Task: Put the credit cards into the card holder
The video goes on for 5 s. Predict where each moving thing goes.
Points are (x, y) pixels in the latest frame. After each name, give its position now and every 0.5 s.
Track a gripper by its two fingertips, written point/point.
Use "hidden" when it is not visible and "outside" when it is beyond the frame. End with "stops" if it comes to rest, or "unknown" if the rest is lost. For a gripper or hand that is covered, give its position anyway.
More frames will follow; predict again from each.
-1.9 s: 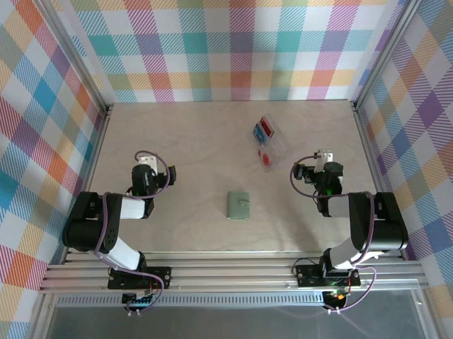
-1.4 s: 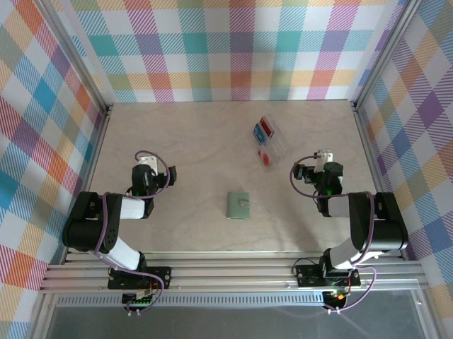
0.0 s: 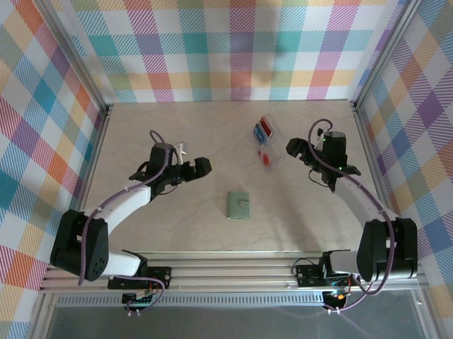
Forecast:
robot's left gripper: (192, 172)/(210, 166) (226, 186)/(228, 185) (232, 195)/(232, 195) (230, 196)/(230, 196) (229, 197)/(229, 197) (227, 194)/(227, 194) (230, 200)/(230, 200) stops
robot's right gripper: (290, 145)/(306, 154) (260, 175)/(270, 176) (242, 203)/(252, 202) (238, 207)/(248, 205) (239, 208)/(246, 206) (241, 204)/(241, 204) (240, 204)/(240, 204) (246, 201)/(246, 201) (248, 199)/(251, 199) (235, 199)/(244, 196) (235, 199)/(242, 197)

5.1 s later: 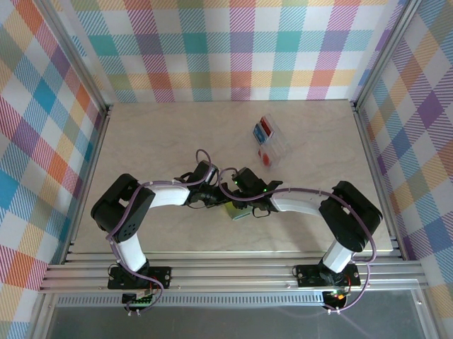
robot's right gripper: (235, 199)/(242, 197) (238, 201)/(246, 198) (237, 202)/(244, 199) (239, 200)/(241, 199) (246, 196)/(247, 196) (260, 196)/(268, 196) (238, 193)/(244, 193) (240, 199)/(250, 199) (239, 199)/(246, 200) (240, 198)/(244, 198) (235, 198)/(236, 198)

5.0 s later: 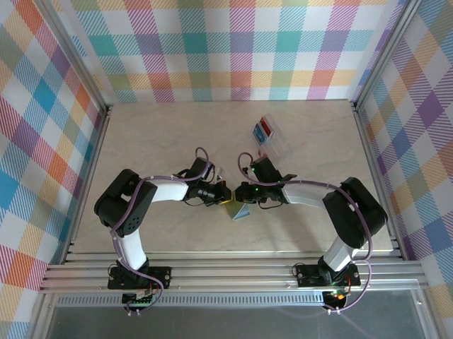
green card holder: (238, 203) (257, 201) (247, 203) (244, 205) (239, 206) stops
robot's left gripper: (230, 199)/(230, 199) (223, 200)/(225, 200) (217, 199)/(218, 199) (209, 198)/(210, 197) (216, 195)/(216, 195) (223, 201)/(223, 201) stops
robot's right gripper: (235, 198)/(236, 198) (251, 193)/(252, 193) (231, 200)/(238, 198) (221, 209)/(235, 206) (225, 209)/(229, 209) (227, 204)/(228, 204) (229, 192)/(238, 192) (243, 195)/(250, 194) (242, 194)/(247, 193) (237, 196)/(237, 196) (227, 206)/(232, 205)

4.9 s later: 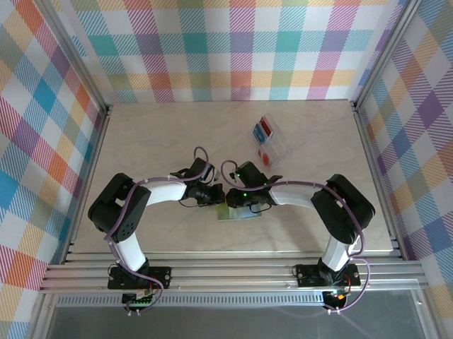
robot's left gripper: (223, 201)/(223, 201) (224, 201)/(224, 201) (224, 201)/(224, 201) (217, 195)/(217, 195) (219, 195)/(219, 194) (223, 201)/(223, 201) stops
robot's right gripper: (228, 202)/(231, 201) (226, 213)/(235, 211) (222, 217)/(234, 214) (216, 211)/(228, 208) (215, 212)/(227, 208) (215, 209)/(229, 204) (224, 206)/(239, 203) (232, 179)/(246, 177) (250, 144)/(263, 144) (256, 152)/(269, 150) (255, 155)/(267, 153)

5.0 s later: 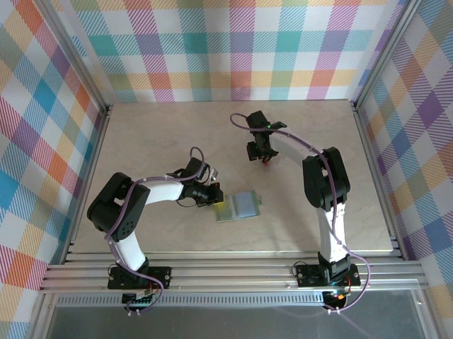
white card with red circles: (265, 157) (264, 157) (263, 157) (264, 155) (263, 155) (263, 154) (263, 154) (262, 154) (260, 150) (257, 156) (249, 179)
robot's right gripper: (255, 155)/(267, 153) (253, 156)/(264, 154) (254, 156)/(263, 155) (254, 155)/(261, 155) (256, 153)/(261, 152) (259, 153)/(259, 153) (262, 151)/(262, 151) (266, 146)/(266, 146) (263, 146)/(263, 146) (262, 142)/(262, 142) (249, 173)/(249, 173)

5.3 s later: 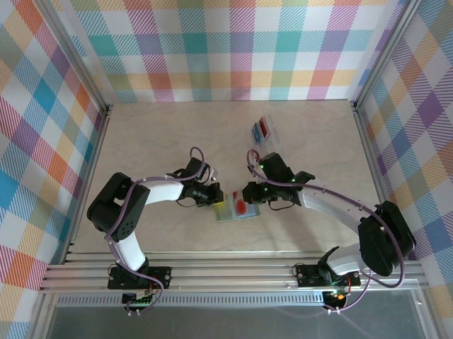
white card with red circles: (240, 204) (239, 205) (240, 206) (239, 206) (238, 205) (236, 205) (233, 206) (232, 206) stops
robot's left gripper: (223, 201)/(223, 201) (223, 201)/(223, 201) (223, 201)/(223, 201) (223, 201)/(223, 201) (222, 201)/(223, 201) (222, 202)/(222, 202) (218, 197)/(218, 197) (211, 202)/(211, 202) stops
robot's right gripper: (244, 196)/(244, 196) (242, 198)/(242, 198) (244, 201)/(244, 201) (242, 199)/(242, 199) (241, 199)/(241, 199) (238, 200)/(238, 200) (238, 200)/(238, 200) (237, 200)/(238, 200) (237, 200)/(237, 200) (233, 198)/(234, 198) (231, 199)/(233, 199)

